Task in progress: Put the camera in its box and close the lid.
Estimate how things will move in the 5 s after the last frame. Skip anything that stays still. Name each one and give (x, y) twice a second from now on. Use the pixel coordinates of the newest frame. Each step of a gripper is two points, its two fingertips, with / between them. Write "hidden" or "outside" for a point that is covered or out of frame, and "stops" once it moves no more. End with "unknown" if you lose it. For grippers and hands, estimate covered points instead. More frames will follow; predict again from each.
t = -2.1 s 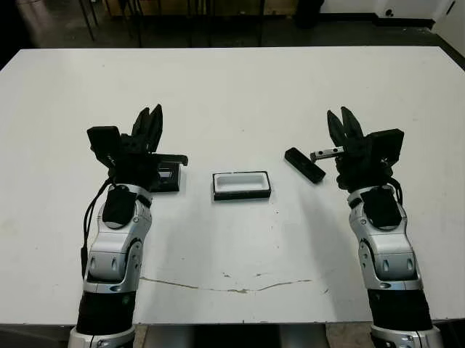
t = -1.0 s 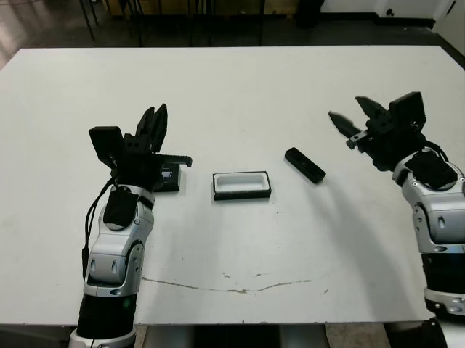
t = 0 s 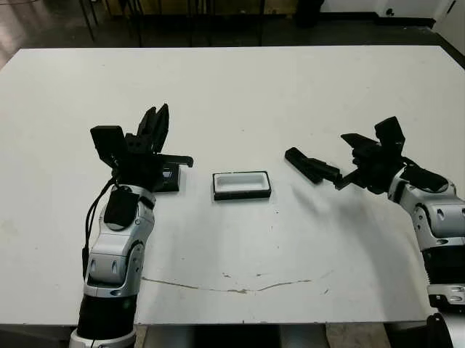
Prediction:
small black camera: (305, 165) (305, 165) (305, 165) (305, 165) (299, 166) (304, 135) (277, 121) (255, 150) (249, 167) (245, 173) (241, 180)
right gripper: (305, 159)/(341, 136) (296, 167)/(334, 144) (291, 183)/(328, 157) (303, 175)/(324, 159) (301, 176)/(310, 165) (307, 146)/(315, 137) (286, 134)/(290, 116) (266, 158)/(267, 138) (260, 173)/(260, 153) (255, 179)/(255, 160) (249, 185)/(250, 167)

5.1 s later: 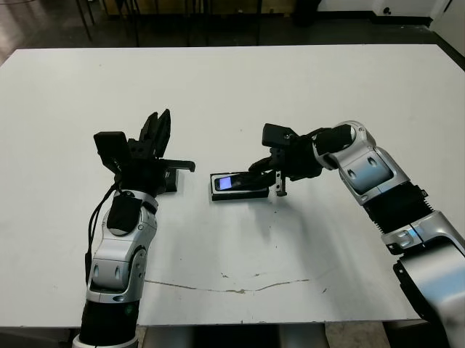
black box lid: (148, 178) (148, 178) (148, 178) (148, 178) (148, 178) (148, 178) (149, 180) (151, 190) (155, 198) stops
left gripper: (156, 112)/(168, 109) (156, 113)/(168, 109) (155, 113)/(167, 110) (123, 72)/(136, 77) (128, 101)/(137, 108) (135, 132)/(139, 139) (134, 154)/(135, 161) (126, 176)/(130, 183) (120, 175)/(123, 184) (65, 150)/(70, 161) (86, 151)/(111, 174)
right gripper: (248, 186)/(248, 169) (251, 184)/(245, 152) (270, 115)/(299, 50) (304, 118)/(326, 88) (308, 124)/(314, 114) (306, 131)/(312, 121) (305, 137)/(310, 127) (306, 140)/(311, 130) (308, 139)/(313, 129) stops

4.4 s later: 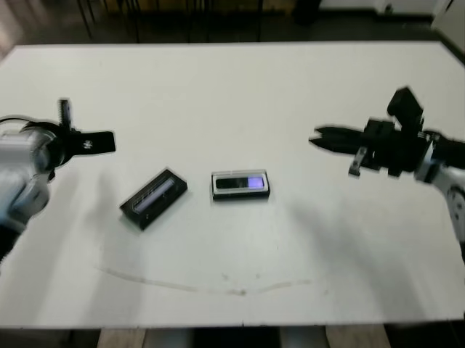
black box lid: (155, 198) (155, 198) (155, 198) (155, 198) (155, 198) (155, 198) (157, 198) (154, 193) (150, 189) stops
left gripper: (61, 149)/(62, 159) (82, 150)/(102, 172) (103, 151)/(143, 184) (128, 172)/(175, 211) (126, 175)/(175, 214) (124, 183)/(172, 217) (132, 188)/(169, 212) (143, 187)/(162, 198) (152, 157)/(163, 164) (150, 135)/(164, 161) (144, 132)/(159, 183)
right gripper: (309, 140)/(314, 130) (309, 141)/(315, 130) (310, 141)/(315, 131) (310, 142)/(316, 132) (310, 146)/(315, 135) (310, 147)/(315, 137) stops

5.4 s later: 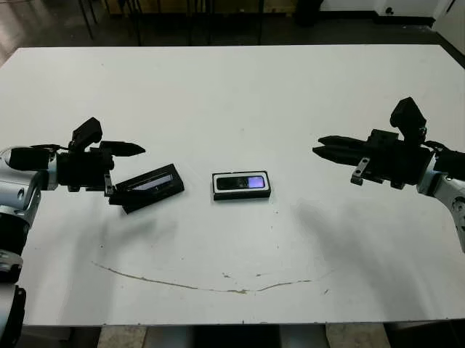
black box lid: (150, 189) (150, 189) (150, 189) (154, 186) (177, 160) (198, 151) (216, 159) (231, 176) (242, 179) (232, 174) (216, 167)
left gripper: (146, 151)/(154, 197) (138, 165)/(153, 212) (136, 178)/(153, 217) (141, 181)/(155, 207) (160, 159)/(176, 183) (182, 147)/(197, 175) (200, 152)/(211, 182) (214, 169)/(219, 198) (224, 173)/(228, 202) (213, 171)/(217, 202) (198, 169)/(201, 196)
right gripper: (312, 149)/(318, 140) (312, 150)/(318, 141) (312, 151)/(318, 141) (312, 150)/(318, 141) (315, 148)/(320, 139) (317, 150)/(323, 143) (318, 153)/(325, 147) (318, 157)/(325, 150) (318, 159)/(324, 152) stops

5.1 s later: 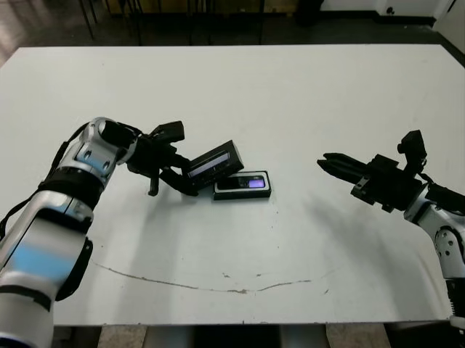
black box lid: (213, 165) (221, 167) (227, 171) (236, 175) (246, 180) (246, 181) (246, 183) stops
left gripper: (195, 168)/(198, 195) (206, 173)/(206, 199) (211, 177)/(210, 204) (218, 176)/(218, 203) (226, 175)/(227, 203) (227, 175)/(228, 203) (227, 175)/(228, 204) (226, 174)/(227, 202) (218, 169)/(221, 198) (184, 146)/(198, 183) (166, 114)/(203, 161)

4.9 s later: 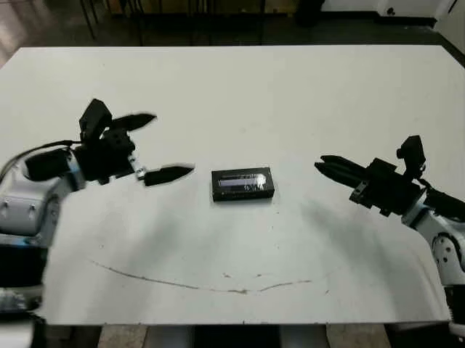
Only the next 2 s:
left gripper: (156, 116)/(195, 167) (204, 108)/(238, 135) (211, 126)/(237, 146) (219, 145)/(236, 157) (226, 163)/(235, 168)
right gripper: (314, 164)/(320, 157) (315, 163)/(321, 157) (317, 159)/(324, 153) (318, 155)/(326, 149) (320, 151)/(328, 145)

